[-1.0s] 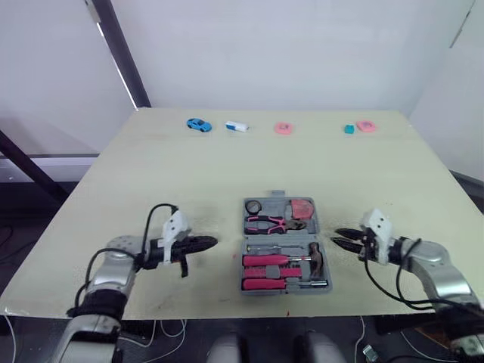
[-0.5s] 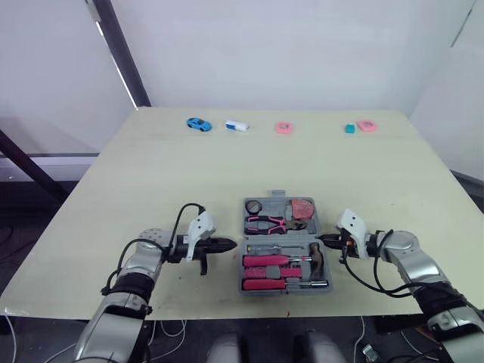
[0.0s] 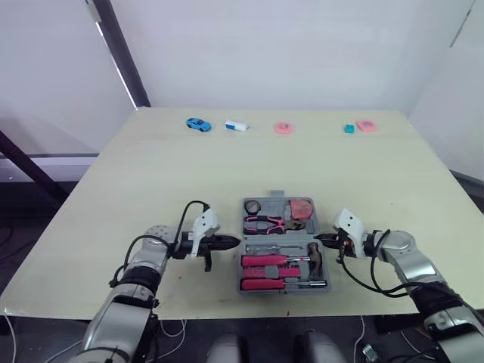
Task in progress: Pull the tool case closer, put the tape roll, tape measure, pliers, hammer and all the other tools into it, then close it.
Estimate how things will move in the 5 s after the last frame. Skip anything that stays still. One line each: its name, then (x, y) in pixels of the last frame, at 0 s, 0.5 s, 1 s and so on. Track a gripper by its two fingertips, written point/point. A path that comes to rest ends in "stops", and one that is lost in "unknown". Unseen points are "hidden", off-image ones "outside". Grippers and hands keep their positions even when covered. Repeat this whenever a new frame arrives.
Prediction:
gray tool case: (283, 246) (284, 248) (286, 251) (286, 255) (286, 261) (286, 267) (284, 262) stops
left gripper: (240, 240)/(239, 243) (244, 242)/(242, 244) (248, 244)/(245, 246) (249, 247)/(246, 250) (249, 253)/(246, 255) (249, 258)/(246, 260) (248, 253)/(245, 255) stops
right gripper: (314, 237)/(318, 238) (315, 240)/(320, 241) (317, 244)/(321, 245) (318, 248)/(322, 249) (319, 254)/(323, 255) (320, 259)/(324, 260) (318, 254)/(322, 255) (317, 250)/(321, 251) stops

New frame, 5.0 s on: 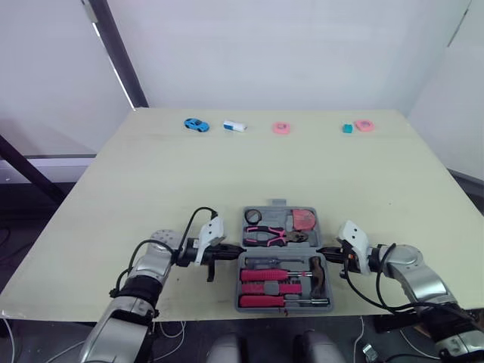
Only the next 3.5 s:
left gripper: (247, 250)/(244, 252) (246, 252)/(243, 254) (243, 250)/(240, 253) (236, 252)/(234, 254) (261, 284)/(257, 286) (261, 285)/(256, 286) (257, 285)/(253, 287) (253, 286)/(250, 288)
right gripper: (315, 250)/(319, 251) (315, 250)/(318, 251) (318, 249)/(321, 249) (327, 241)/(332, 235) (312, 220)/(322, 211) (298, 218)/(305, 218) (295, 213)/(300, 215) (299, 207)/(302, 209)

